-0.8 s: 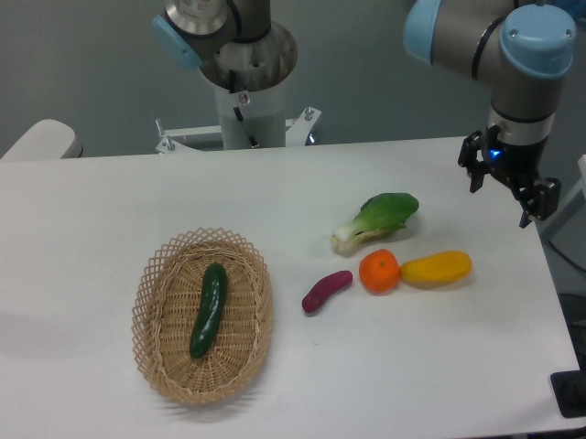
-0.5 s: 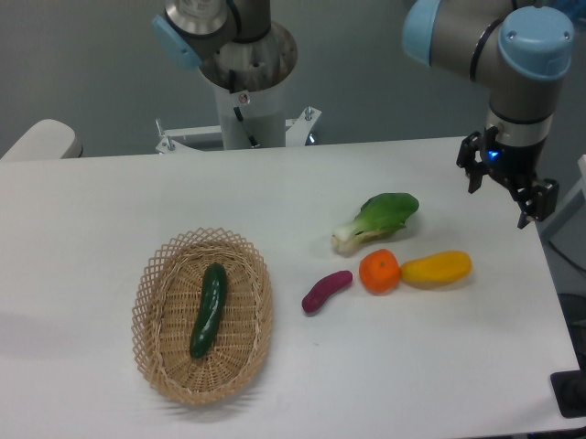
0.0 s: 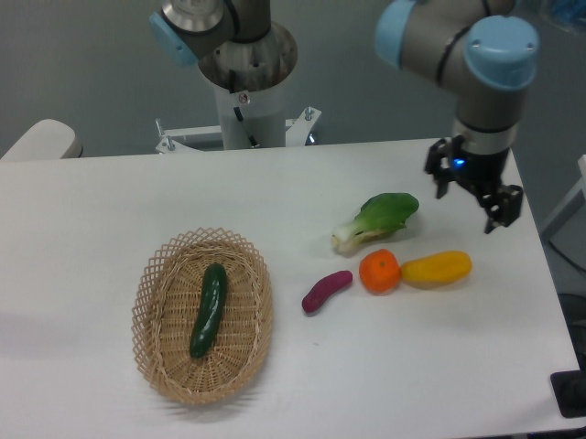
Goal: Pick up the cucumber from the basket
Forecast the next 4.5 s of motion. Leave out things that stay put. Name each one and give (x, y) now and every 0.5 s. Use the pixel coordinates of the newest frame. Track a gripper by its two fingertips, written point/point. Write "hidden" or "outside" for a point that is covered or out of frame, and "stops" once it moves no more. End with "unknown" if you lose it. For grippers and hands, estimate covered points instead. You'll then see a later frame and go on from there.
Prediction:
green cucumber: (209, 310) (209, 310) (209, 310) (209, 310) (209, 310) (209, 310) (209, 313) (238, 320) (328, 311) (433, 277)
gripper: (494, 229)/(449, 196) (408, 245)/(356, 224) (307, 258)/(255, 247) (244, 290)/(194, 282) (233, 306)/(186, 296) (232, 309)/(190, 299) (219, 310)/(206, 307) (227, 321)/(214, 318) (338, 307)/(323, 302) (447, 276)/(433, 269)

